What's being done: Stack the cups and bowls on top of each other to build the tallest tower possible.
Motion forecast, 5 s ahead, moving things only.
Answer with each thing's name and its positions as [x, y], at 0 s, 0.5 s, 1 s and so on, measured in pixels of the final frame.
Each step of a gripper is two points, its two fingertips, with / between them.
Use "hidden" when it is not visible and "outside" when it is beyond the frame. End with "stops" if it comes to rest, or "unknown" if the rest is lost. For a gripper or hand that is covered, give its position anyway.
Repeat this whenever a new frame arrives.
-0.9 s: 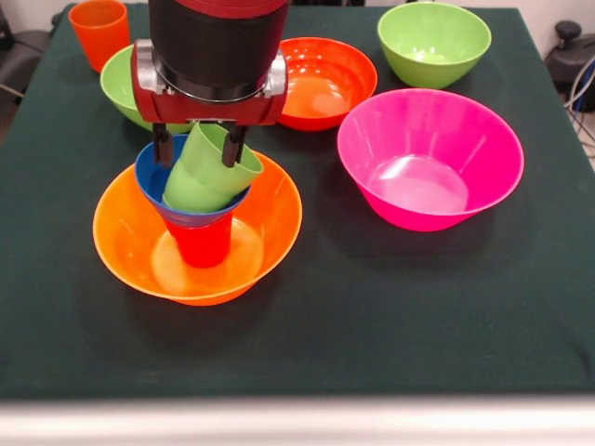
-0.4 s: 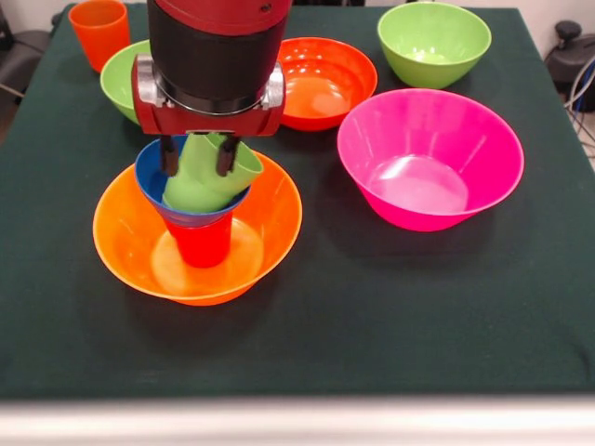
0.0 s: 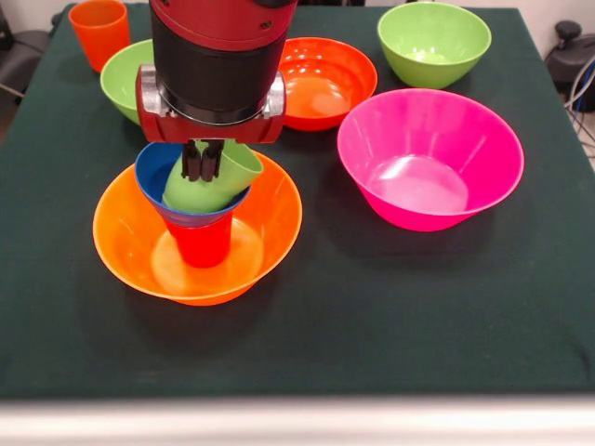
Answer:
gripper: [207, 181]/[207, 181] [212, 181]/[201, 181] [228, 181]/[180, 182] [233, 180]/[185, 181] [250, 172]/[201, 174] [256, 171]/[209, 174] [262, 159]/[218, 163] [261, 152]/[218, 158] [250, 146]/[206, 154] [233, 143]/[189, 152] [199, 144]/[152, 155]

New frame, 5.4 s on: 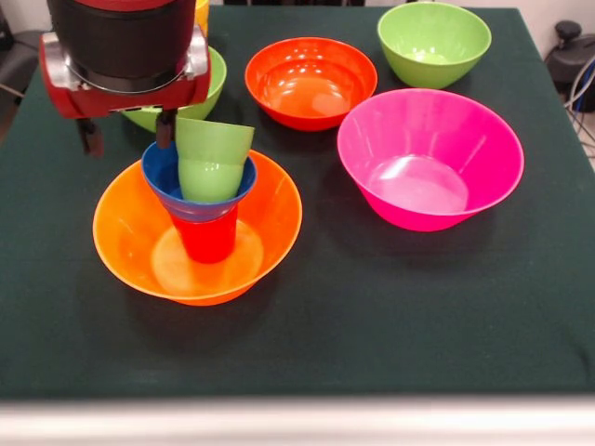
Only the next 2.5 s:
gripper: [161, 150]/[110, 157] [141, 151]/[88, 142] [129, 144]/[83, 120] [141, 127]/[103, 94] [225, 111]/[193, 75] [306, 137]/[276, 102]

